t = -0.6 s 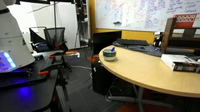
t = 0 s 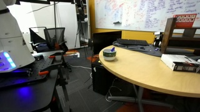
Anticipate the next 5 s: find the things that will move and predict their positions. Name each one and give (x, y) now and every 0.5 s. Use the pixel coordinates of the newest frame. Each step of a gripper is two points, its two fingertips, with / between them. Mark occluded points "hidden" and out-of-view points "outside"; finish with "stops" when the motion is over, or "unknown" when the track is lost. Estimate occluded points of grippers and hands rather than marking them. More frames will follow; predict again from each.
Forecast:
marker with purple cap: (110, 52) (110, 52) (110, 52) (110, 52) (110, 52) (110, 52) (110, 52) (110, 52) (110, 50) (107, 41) (106, 37)
gripper: (82, 14)/(83, 16) (94, 21)/(93, 22) (106, 38)/(102, 37) (109, 46)/(104, 45) (110, 50)/(107, 49) (110, 52)/(107, 50) (112, 52)/(110, 51) (112, 53)/(110, 52) (113, 50)/(111, 50) (111, 40)/(110, 40) (108, 36)/(107, 35)

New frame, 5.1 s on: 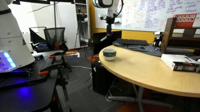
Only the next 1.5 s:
marker with purple cap: (107, 37) (110, 42) (112, 47) (113, 51)
gripper: (108, 37)/(108, 37) (111, 43)/(111, 42) (114, 44)/(114, 42) (119, 30)/(117, 29)

